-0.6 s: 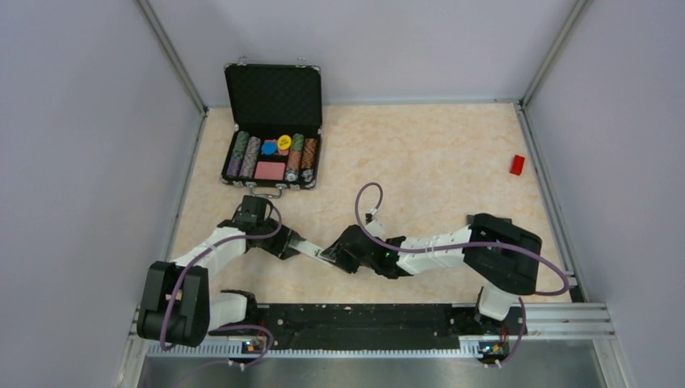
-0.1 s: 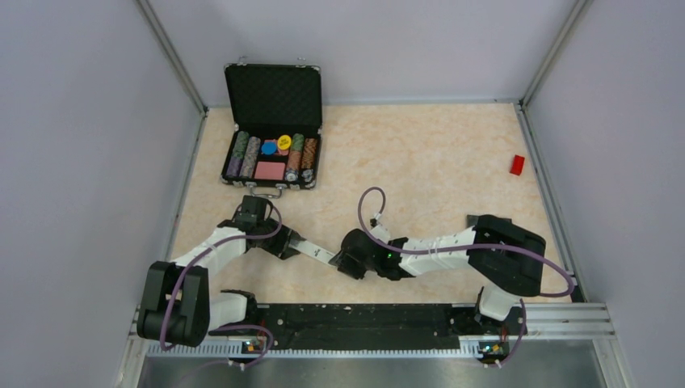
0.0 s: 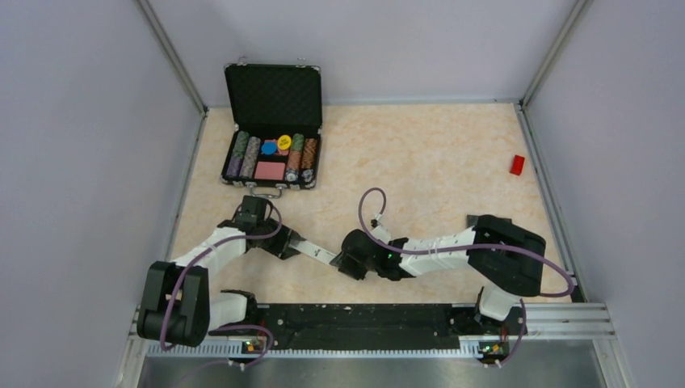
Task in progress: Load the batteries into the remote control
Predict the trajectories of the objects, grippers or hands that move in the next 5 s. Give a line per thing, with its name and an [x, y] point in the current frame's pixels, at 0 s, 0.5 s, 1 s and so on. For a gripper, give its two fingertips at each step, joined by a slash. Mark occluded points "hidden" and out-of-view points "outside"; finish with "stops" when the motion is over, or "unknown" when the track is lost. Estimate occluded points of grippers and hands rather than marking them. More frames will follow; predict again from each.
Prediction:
robot's left gripper: [300, 251]/[304, 241] [300, 251]/[304, 241] [300, 251]/[304, 241] [300, 251]/[304, 241] [300, 251]/[304, 241] [300, 251]/[304, 241] [300, 251]/[305, 241] [300, 250]/[305, 241] [299, 249]/[306, 238] [281, 236]/[301, 215] [235, 248]/[254, 220]
robot's right gripper: [332, 263]/[338, 267] [332, 263]/[336, 266] [333, 262]/[336, 264] [333, 261]/[336, 264] [330, 260]/[334, 263] [328, 260]/[333, 263] [326, 261]/[332, 264] [324, 263]/[332, 265] [318, 259]/[337, 263] [324, 253]/[346, 246] [311, 259]/[329, 245]

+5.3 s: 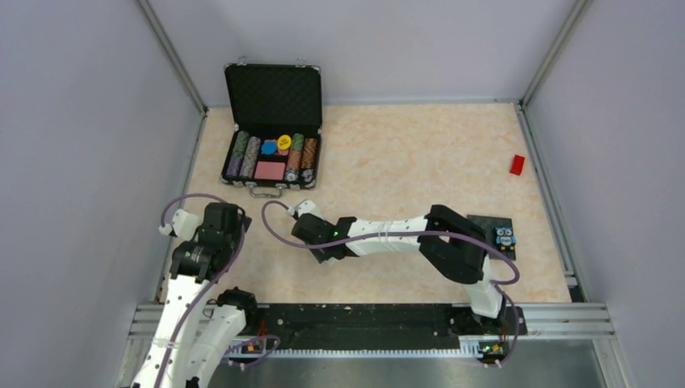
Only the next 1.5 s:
robot's left gripper: [227, 253]/[241, 222] [233, 252]/[247, 222] [254, 241]/[274, 218] [245, 227]/[266, 207]
robot's right gripper: [321, 250]/[328, 245] [382, 227]/[391, 224] [381, 231]/[404, 223] [429, 196]/[464, 198]

